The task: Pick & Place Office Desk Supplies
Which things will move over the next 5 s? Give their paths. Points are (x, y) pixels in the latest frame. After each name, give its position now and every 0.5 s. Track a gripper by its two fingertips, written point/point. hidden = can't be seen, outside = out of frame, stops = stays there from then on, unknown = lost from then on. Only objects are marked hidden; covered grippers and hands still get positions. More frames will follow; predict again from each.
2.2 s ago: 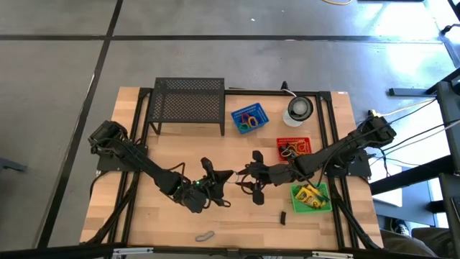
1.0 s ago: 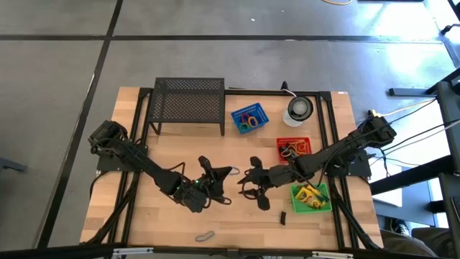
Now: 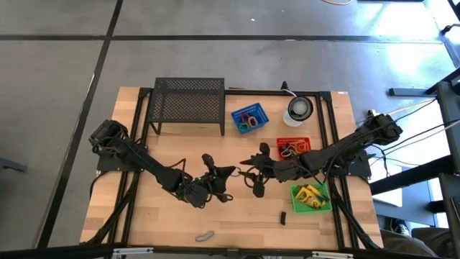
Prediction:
small silver-gray loop clip: (236, 171) (238, 173) (240, 173) (250, 163) hidden hidden hidden hidden (286, 152) stops
robot's right gripper: (238, 172)/(240, 164) (238, 172)/(240, 164) (239, 168)/(239, 168) (244, 165)/(244, 164) (280, 147)/(280, 147) (297, 145)/(297, 144) (296, 147)/(299, 144) (287, 152)/(292, 147) (283, 208)/(282, 201) (281, 229)/(279, 221) (280, 225)/(277, 217)

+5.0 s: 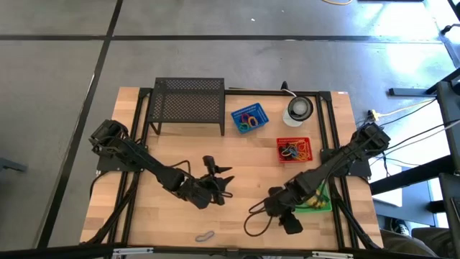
small black clip: hidden hidden (283, 218) hidden hidden hidden hidden hidden hidden (253, 157) (258, 151)
robot's left gripper: (232, 168)/(234, 176) (231, 168)/(232, 175) (231, 169)/(233, 176) (230, 178)/(232, 186) (230, 179)/(231, 187) (230, 179)/(231, 187) (230, 178)/(231, 187) (228, 175)/(231, 183) (223, 173)/(227, 181) stops
robot's right gripper: (280, 225)/(276, 217) (278, 219)/(275, 211) (279, 205)/(275, 197) (282, 218)/(277, 210) (286, 218)/(280, 211) (283, 218)/(278, 211) (278, 214)/(278, 214) (265, 195)/(265, 195) (244, 179)/(245, 178) (258, 145)/(259, 144) (261, 153)/(262, 153)

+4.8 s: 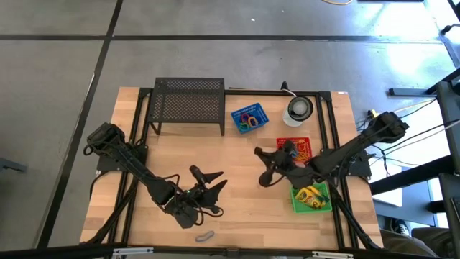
gray oblong clip: (205, 236) (205, 236) (205, 236) (205, 236) (205, 236) (205, 236) (205, 236) hidden hidden hidden (213, 230)
robot's left gripper: (224, 172)/(227, 180) (224, 173)/(227, 181) (224, 174)/(228, 181) (224, 174)/(228, 181) (224, 174)/(228, 181) (233, 203)/(232, 212) (206, 226)/(205, 234) (207, 228)/(204, 236) (211, 231)/(208, 239) (212, 232)/(211, 234) (217, 226)/(217, 226)
robot's right gripper: (257, 152)/(257, 152) (278, 156)/(278, 156) (295, 154)/(295, 154) (297, 152)/(298, 151) (293, 153)/(299, 148) (281, 150)/(287, 144) (275, 152)/(280, 146) stops

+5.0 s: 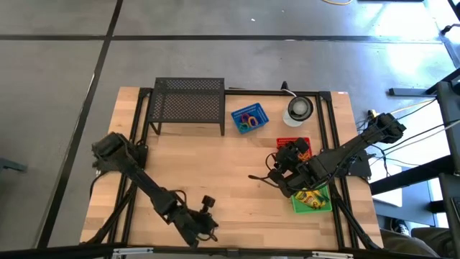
gray oblong clip: (213, 230) (228, 192) (238, 174) (242, 173) (245, 175) (246, 175) (245, 174) hidden hidden hidden hidden
robot's left gripper: (217, 226)/(217, 226) (233, 185)/(233, 185) (242, 165)/(242, 165) (241, 167)/(241, 167) (246, 170)/(246, 170) (247, 172)/(247, 172) (247, 172)/(247, 173) (240, 161)/(243, 166) (239, 166)/(243, 173) stops
robot's right gripper: (272, 154)/(277, 148) (267, 152)/(272, 147) (249, 174)/(252, 166) (241, 180)/(243, 172) (240, 175)/(243, 168) (240, 174)/(243, 167) (241, 170)/(241, 170) (244, 165)/(244, 165) (265, 148)/(266, 148) (291, 141)/(291, 141) (297, 146)/(297, 146)

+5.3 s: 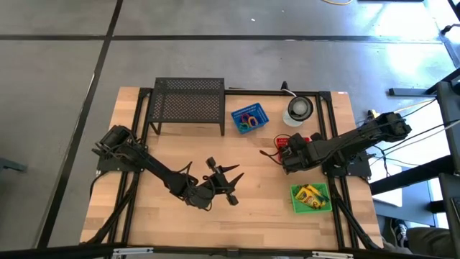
robot's left gripper: (240, 165)/(244, 172) (243, 171)/(246, 178) (245, 169)/(248, 177) (250, 158)/(253, 165) (250, 136)/(253, 144) (248, 137)/(251, 145) (222, 147)/(225, 155) (206, 154)/(210, 162) (200, 152)/(204, 159) stops
robot's right gripper: (296, 146)/(297, 146) (294, 149)/(300, 145) (293, 153)/(299, 146) (286, 149)/(293, 143) (283, 148)/(290, 141) (282, 147)/(289, 141) (272, 140)/(279, 135) (250, 141)/(252, 133) (251, 136)/(250, 128) (249, 135)/(248, 127) (248, 132)/(248, 127)

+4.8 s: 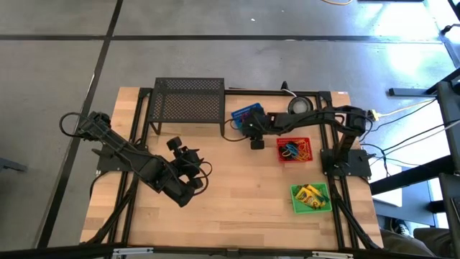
blue basket with colored rings: (249, 118) (254, 120) (236, 155) (226, 170) (226, 165) stops
robot's left gripper: (199, 150)/(203, 157) (199, 150)/(203, 157) (199, 150)/(203, 158) (199, 151)/(203, 159) (199, 152)/(203, 159) (198, 154)/(202, 162) stops
robot's right gripper: (249, 132)/(248, 125) (249, 132)/(249, 131) (243, 166)/(243, 166) (225, 185)/(225, 185) (225, 182)/(223, 177) (243, 169)/(243, 159) (273, 156)/(273, 149) (282, 154)/(287, 150) (274, 153)/(280, 149) (273, 149)/(279, 146) (275, 149)/(279, 147)

